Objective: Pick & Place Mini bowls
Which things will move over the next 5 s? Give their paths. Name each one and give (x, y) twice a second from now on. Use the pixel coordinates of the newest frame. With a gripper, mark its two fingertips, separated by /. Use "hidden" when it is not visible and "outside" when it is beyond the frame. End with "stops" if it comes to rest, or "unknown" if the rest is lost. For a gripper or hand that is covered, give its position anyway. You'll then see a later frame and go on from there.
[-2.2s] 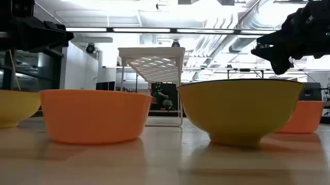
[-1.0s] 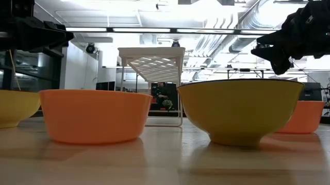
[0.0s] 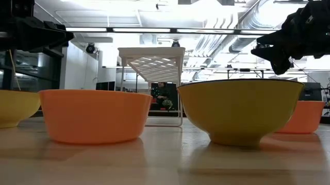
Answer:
robot's right gripper: (256, 42)/(251, 52) (256, 42)/(251, 52) (256, 42)/(251, 52) (255, 44)/(250, 52) (253, 45)/(250, 54) (249, 44)/(251, 53) (250, 45)/(257, 49) (245, 62)/(253, 64) (243, 85)/(252, 86) (240, 104)/(249, 104) (242, 109)/(251, 109)

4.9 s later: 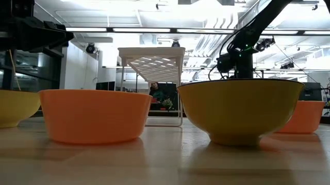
small orange bowl: hidden hidden hidden hidden (214, 70) (190, 61) (173, 65) (167, 69) (164, 73) stops
robot's right gripper: (242, 109)/(251, 109) (245, 112)/(250, 111) (247, 111)/(247, 111) (238, 94)/(238, 94) (215, 61)/(215, 61) (196, 58)/(196, 58) (181, 58)/(181, 58) (175, 64)/(175, 64) (175, 69)/(175, 69) (174, 68)/(174, 68) (173, 67)/(170, 66)

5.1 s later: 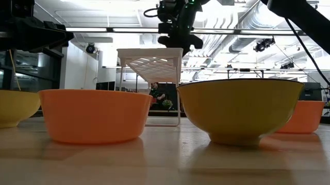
small orange bowl: (294, 117) (294, 117) (294, 117) (294, 117) (294, 117) (294, 117) (294, 117) (293, 116) (278, 98) (233, 54) (216, 39)
robot's right gripper: (173, 65)/(169, 64) (182, 51)/(179, 50) (204, 33)/(202, 37) (241, 37)/(239, 42) (283, 67)/(284, 71) (287, 91)/(293, 94) (292, 111)/(298, 112) (295, 113)/(296, 113) (285, 91)/(285, 91) (241, 52)/(241, 52) (225, 46)/(225, 46)

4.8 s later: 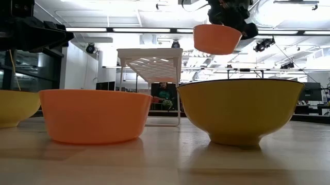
small orange bowl: (217, 40) (214, 39) (208, 41) (192, 43) (175, 46) (164, 54) (162, 60) (162, 64) stops
robot's right gripper: (227, 46)/(227, 46) (222, 44)/(222, 44) (218, 46)/(218, 46) (203, 47)/(203, 47) (184, 48)/(184, 48) (177, 56)/(177, 56) (181, 59)/(181, 59) (178, 58)/(181, 60) (175, 54)/(178, 56) (179, 46)/(180, 46) (171, 39)/(171, 39)

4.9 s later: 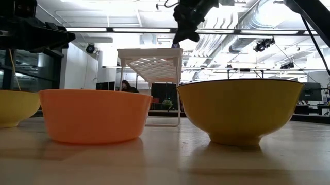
robot's right gripper: (174, 42)/(174, 42) (171, 32)/(171, 32) (173, 36)/(173, 36) (174, 45)/(174, 45) (176, 52)/(176, 52) (172, 57)/(172, 57) (177, 51)/(177, 51) (191, 54)/(191, 54) (210, 67)/(210, 67) (233, 82)/(233, 82) (241, 93)/(246, 94)

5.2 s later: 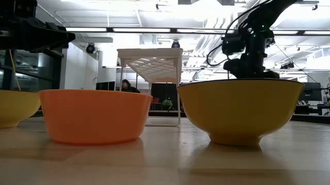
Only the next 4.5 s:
yellow bowl: hidden hidden hidden hidden (227, 83) (217, 57) (190, 43) (172, 43) (161, 48) (161, 47)
robot's right gripper: (243, 98)/(251, 100) (246, 106)/(253, 108) (247, 109)/(250, 110) (246, 108)/(246, 108) (240, 92)/(240, 92) (226, 59)/(226, 59) (199, 46)/(199, 46) (176, 47)/(176, 47) (174, 55)/(174, 55) (173, 57)/(174, 58)

